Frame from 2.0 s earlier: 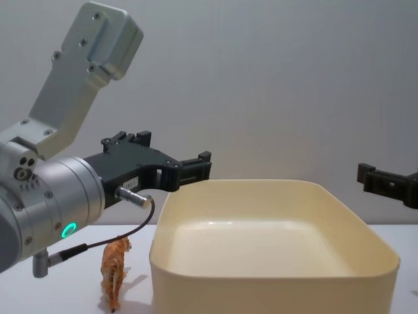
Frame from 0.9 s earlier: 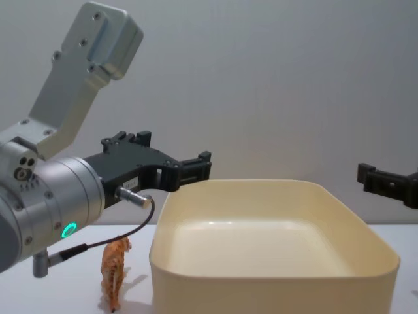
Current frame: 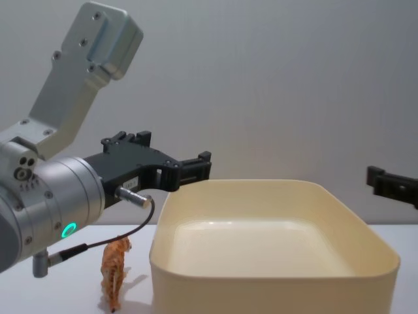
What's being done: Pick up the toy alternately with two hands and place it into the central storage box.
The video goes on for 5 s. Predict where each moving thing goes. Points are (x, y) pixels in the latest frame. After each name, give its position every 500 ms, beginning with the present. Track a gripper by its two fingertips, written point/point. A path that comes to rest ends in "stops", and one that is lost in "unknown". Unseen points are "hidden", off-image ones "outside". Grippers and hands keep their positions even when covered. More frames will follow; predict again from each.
right gripper: (371, 177)/(417, 167) outside outside outside outside outside outside outside outside outside (313, 151)/(327, 147)

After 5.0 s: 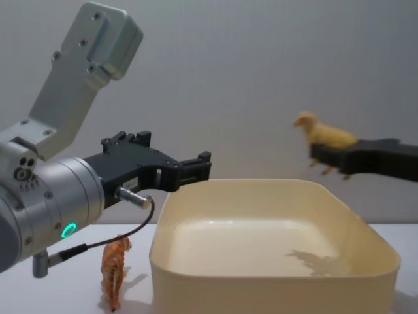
tan toy sheep: (329, 143) (276, 238) stops
black toy panther: hidden hidden hidden hidden hidden hidden hidden hidden (417, 248) (407, 205) (381, 153)
right gripper: (313, 151)/(327, 147) (254, 169)/(289, 159) (281, 158)/(323, 148) outside outside outside outside outside outside outside (374, 159)/(387, 154)

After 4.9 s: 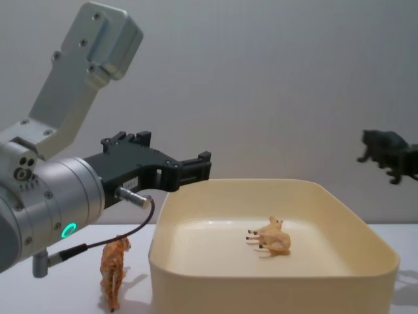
orange toy tiger: (114, 268) (114, 268) (114, 268) (114, 268) (114, 268) (114, 268) (114, 268) (114, 268) (114, 268) (115, 265) (112, 244)
black toy panther: (389, 152) (335, 166) (320, 258) (324, 258) stops
left gripper: (146, 139)/(206, 164) (146, 139)/(206, 164) (143, 140)/(204, 164) (110, 152)/(173, 175) (58, 201)/(126, 218) (50, 253)/(116, 268) (64, 255)/(125, 268) (76, 258)/(134, 270) (88, 256)/(136, 265) (102, 256)/(127, 262) (103, 237)/(121, 242)
right gripper: (381, 158)/(394, 154) (327, 163)/(341, 158) (287, 176)/(324, 169) (279, 180)/(317, 173) (276, 182)/(314, 175) stops

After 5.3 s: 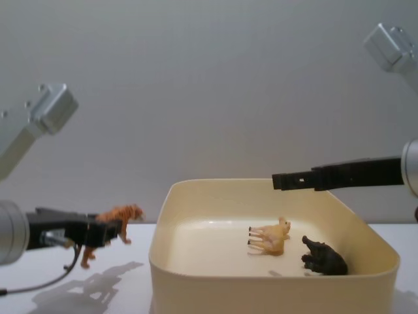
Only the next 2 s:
orange toy tiger: (109, 229) (120, 179) (161, 154) (185, 201) (210, 243)
left gripper: (100, 221)/(118, 227) (111, 173)/(127, 178) (158, 150)/(168, 152) (177, 144)/(198, 147) (182, 143)/(214, 148)

